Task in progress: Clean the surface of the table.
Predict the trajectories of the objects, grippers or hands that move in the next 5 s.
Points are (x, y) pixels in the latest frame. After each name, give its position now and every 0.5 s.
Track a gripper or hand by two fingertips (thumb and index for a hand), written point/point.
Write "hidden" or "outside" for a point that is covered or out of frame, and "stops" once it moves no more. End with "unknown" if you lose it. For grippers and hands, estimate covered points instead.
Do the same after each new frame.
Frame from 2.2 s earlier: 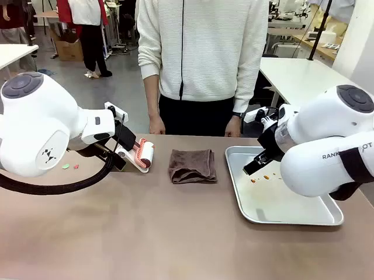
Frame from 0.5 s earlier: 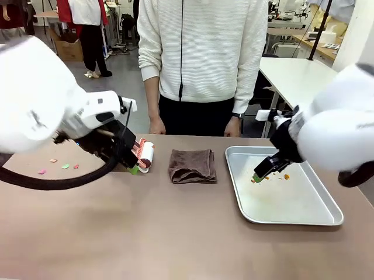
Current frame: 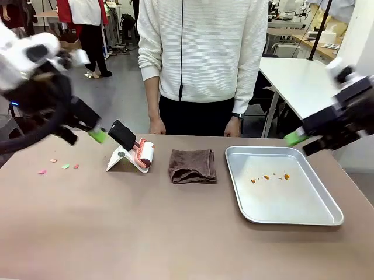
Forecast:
robot's left gripper: (107, 144)/(82, 144) (51, 125)/(41, 141) outside (6, 84)/(10, 114) outside outside (22, 89)/(21, 115) (63, 75)/(50, 95) (95, 88)/(80, 105) (100, 98)/(84, 114) (103, 101)/(87, 117)
robot's right gripper: (302, 155)/(284, 145) outside outside outside outside outside (362, 147)/(363, 121) (275, 146)/(260, 131) (232, 163)/(213, 153) (230, 166)/(210, 156) (227, 166)/(208, 156)

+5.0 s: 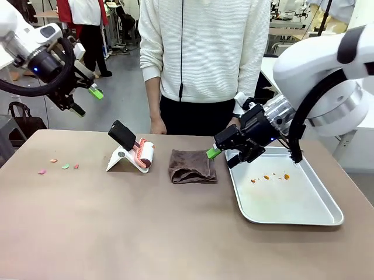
robot's left gripper: (103, 101)/(87, 117) (110, 123)/(92, 138) (123, 124)/(106, 139) (128, 124)/(110, 138) (130, 125)/(113, 139) (131, 125)/(113, 140) (129, 128)/(111, 142) (126, 134)/(120, 139) (125, 136)/(122, 138) (122, 135)/(118, 138) (122, 133)/(118, 136)
robot's right gripper: (227, 166)/(208, 156) (211, 160)/(192, 148) (212, 166)/(190, 157) (215, 168)/(193, 162) (217, 167)/(194, 162) (215, 166)/(192, 161) (215, 167)/(192, 162) (207, 169)/(203, 168) (210, 171)/(202, 169) (206, 170)/(205, 170) (206, 170)/(205, 170)

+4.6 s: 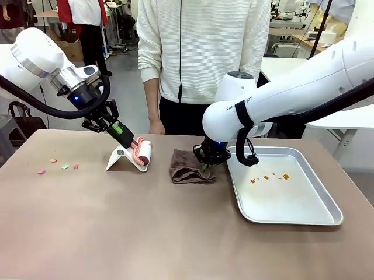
lint roller with black handle: (132, 143) (131, 139) (133, 140) (137, 139) (143, 134) (140, 126) (121, 111) (89, 104) (57, 116) (25, 128) (14, 135)
brown cloth: (193, 167) (193, 167) (193, 167) (193, 167) (193, 167) (191, 164) (186, 155) (199, 147) (250, 145) (302, 144) (324, 143)
robot's left gripper: (122, 134)/(118, 138) (121, 131)/(117, 134) (118, 130)/(115, 133) (125, 127)/(122, 131) (134, 127)/(131, 131) (127, 121)/(125, 124) (103, 103)/(102, 108) (65, 96)/(65, 102) (23, 115)/(24, 121) outside outside
robot's right gripper: (206, 170)/(204, 170) (206, 170)/(205, 170) (207, 170)/(205, 170) (207, 170)/(205, 170) (206, 170)/(205, 170) (203, 168)/(202, 167) (193, 143)/(192, 142) (208, 142)/(208, 141) (269, 139)/(270, 138) (328, 133)/(330, 131) (345, 137)/(347, 135)

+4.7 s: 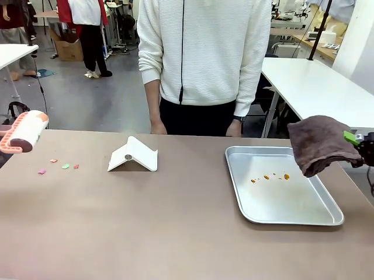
lint roller with black handle: (12, 132) (16, 137) (21, 141) stops
brown cloth: (323, 143) (325, 144) (328, 145) (328, 145) (328, 145) (328, 145) (312, 150) (298, 155) (292, 161) (287, 168) (269, 173)
hand on the right: (227, 138)/(231, 143) (227, 138)/(231, 143) (227, 138)/(231, 143) (219, 128)/(217, 134) (238, 114)/(254, 132) (237, 116)/(252, 133) (236, 115)/(251, 132) (235, 114)/(249, 131) (234, 114)/(249, 131) (233, 115)/(248, 132) (226, 119)/(234, 131)
robot's right gripper: (340, 136)/(342, 135) (344, 137)/(346, 136) (344, 138)/(346, 136) (344, 138)/(346, 136) (344, 138)/(346, 136) (343, 138)/(345, 137) (310, 148)/(311, 147) (308, 147)/(307, 147) (309, 159)/(308, 158) (287, 171)/(286, 171) (262, 174)/(261, 174)

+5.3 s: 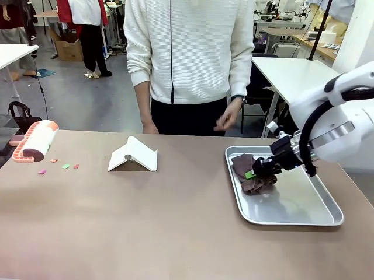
lint roller with black handle: (22, 142) (22, 142) (22, 142) (22, 142) (22, 142) (22, 142) (22, 142) (22, 142) (23, 142) (25, 145) (7, 157)
brown cloth: (253, 175) (251, 174) (275, 173) (294, 168) (289, 147) (324, 149) (351, 153) stops
hand on the left: (157, 137)/(153, 142) (149, 138)/(145, 143) (150, 138)/(146, 143) (154, 138)/(149, 143) (168, 137)/(163, 142) (171, 136)/(166, 141) (170, 135)/(165, 140) stops
hand on the right: (217, 124)/(214, 129) (226, 136)/(230, 140) (223, 137)/(228, 142) (223, 138)/(228, 143) (233, 138)/(238, 143) (234, 138)/(239, 143) (233, 138)/(237, 143) stops
robot's right gripper: (247, 177)/(246, 177) (246, 178)/(245, 178) (271, 175)/(270, 174) (290, 173)/(289, 172) (295, 138)/(296, 136) (353, 137)/(354, 135) outside stops

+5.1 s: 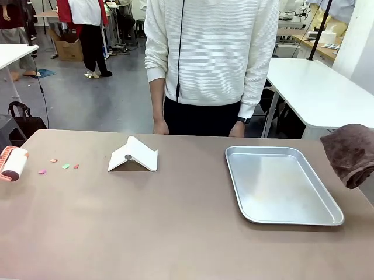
lint roller with black handle: (2, 160) (7, 167) (27, 165) (47, 163) (57, 159) (49, 127) (3, 142) hidden hidden (1, 149) (2, 147)
robot's left gripper: outside outside (4, 159)/(0, 163) (28, 157)/(24, 161) (43, 154)/(39, 158) (26, 125)/(25, 129) outside outside outside outside outside

